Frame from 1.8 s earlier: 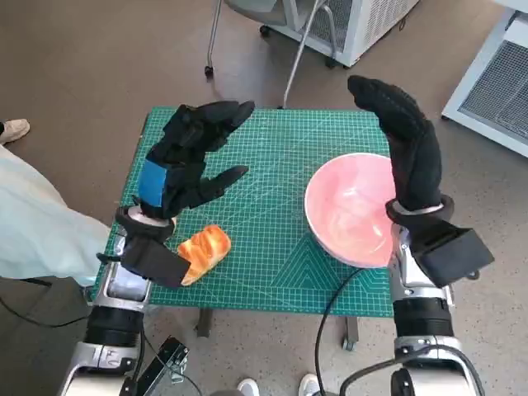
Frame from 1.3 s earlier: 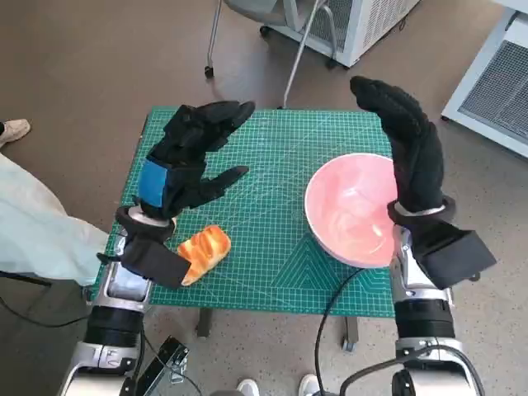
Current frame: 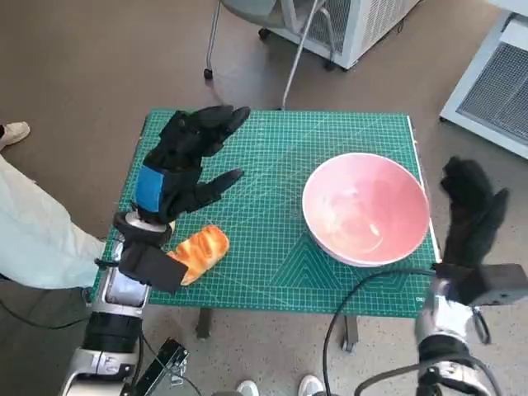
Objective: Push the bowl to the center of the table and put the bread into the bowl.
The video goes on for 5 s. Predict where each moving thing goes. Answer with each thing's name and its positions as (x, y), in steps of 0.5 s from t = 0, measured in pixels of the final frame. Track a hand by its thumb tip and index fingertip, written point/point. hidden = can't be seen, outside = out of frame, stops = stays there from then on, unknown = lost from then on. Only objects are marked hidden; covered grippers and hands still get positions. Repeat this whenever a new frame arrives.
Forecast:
pink bowl: (366, 210) (356, 209) (335, 203) (309, 196) (289, 191) stops
hand on the left: (242, 172)/(248, 110) (234, 175)/(240, 111) (223, 177)/(228, 114) (213, 181)/(215, 117) (210, 183)/(208, 121) (199, 209)/(200, 149) (183, 245)/(178, 171) (192, 270)/(183, 191) (208, 278)/(196, 202) (222, 279)/(206, 208) (224, 270)/(206, 206)
hand on the right: (506, 191)/(455, 159) (485, 181)/(444, 157) (463, 164)/(424, 144) (436, 149)/(397, 132) (412, 138)/(373, 124) (421, 117)/(382, 102) (422, 122)/(363, 77) (418, 130)/(349, 80) (416, 134)/(345, 85) stops

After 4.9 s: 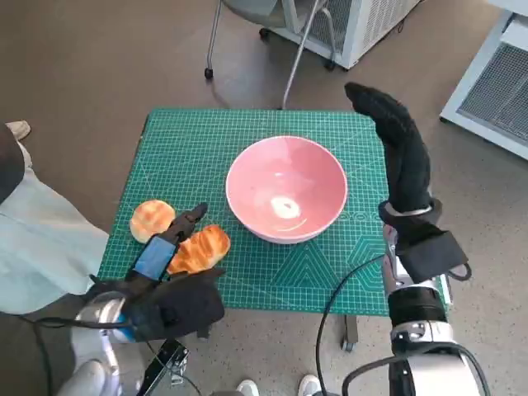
long ridged bread loaf: (197, 254) (198, 253) (196, 256) (195, 259) (185, 240) (191, 211) (208, 176) (266, 171) (287, 181) (287, 191) (287, 189)
hand on the left: (224, 271)/(206, 205) (222, 265)/(210, 211) (219, 262)/(220, 221) (217, 267)/(222, 234) (209, 250)/(209, 213) (217, 227)/(217, 184) (235, 199)/(238, 150) (288, 194)/(303, 151) (302, 202)/(323, 166) (294, 206)/(319, 167) (278, 198)/(300, 143)
hand on the right: (417, 134)/(347, 86) (416, 136)/(346, 88) (416, 138)/(347, 92) (416, 140)/(346, 95) (415, 141)/(345, 97) (415, 142)/(346, 98) (416, 143)/(347, 99) (422, 143)/(353, 98) (432, 144)/(363, 98) stops

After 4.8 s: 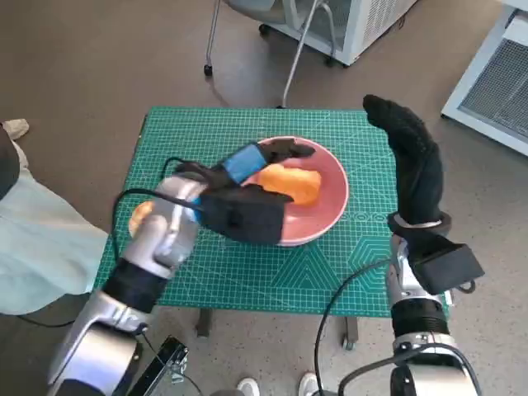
long ridged bread loaf: (290, 184) (284, 196) (286, 204) (284, 210) (286, 214) stops
round bread bun: (153, 222) (153, 222) (153, 222) (153, 222) (153, 222) (153, 222) (153, 222) (153, 222) (157, 212) (165, 189) (173, 165)
hand on the left: (292, 199)/(314, 151) (256, 197)/(279, 132) (198, 199)/(222, 133) (142, 233)/(171, 167) (128, 244)/(159, 176) (133, 247)/(165, 185) (141, 245)/(168, 190) (148, 243)/(171, 196) (155, 233)/(176, 190) (160, 211)/(184, 167) (165, 189)/(192, 145)
hand on the right: (434, 146)/(365, 99) (427, 148)/(358, 101) (421, 152)/(353, 106) (420, 147)/(350, 103) (421, 145)/(349, 103) (425, 145)/(353, 102) (428, 145)/(355, 102) (430, 146)/(358, 102) stops

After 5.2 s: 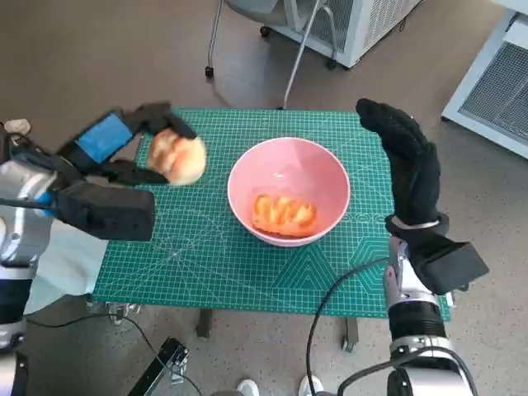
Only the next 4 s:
round bread bun: (177, 156) (224, 145) (270, 156) (279, 179) (281, 178) stops
hand on the left: (167, 181)/(195, 136) (211, 169)/(243, 125) (255, 177)/(294, 140) (267, 196)/(307, 156) (273, 198)/(311, 149) (272, 180)/(304, 126) (248, 167)/(268, 111) (230, 170)/(246, 113) (218, 162)/(233, 103)
hand on the right: (432, 145)/(360, 102) (432, 145)/(359, 103) (434, 147)/(362, 103) (446, 149)/(373, 102) (451, 149)/(378, 100) (451, 144)/(378, 98) (460, 135)/(382, 88) (459, 121)/(373, 73) (459, 113)/(369, 65)

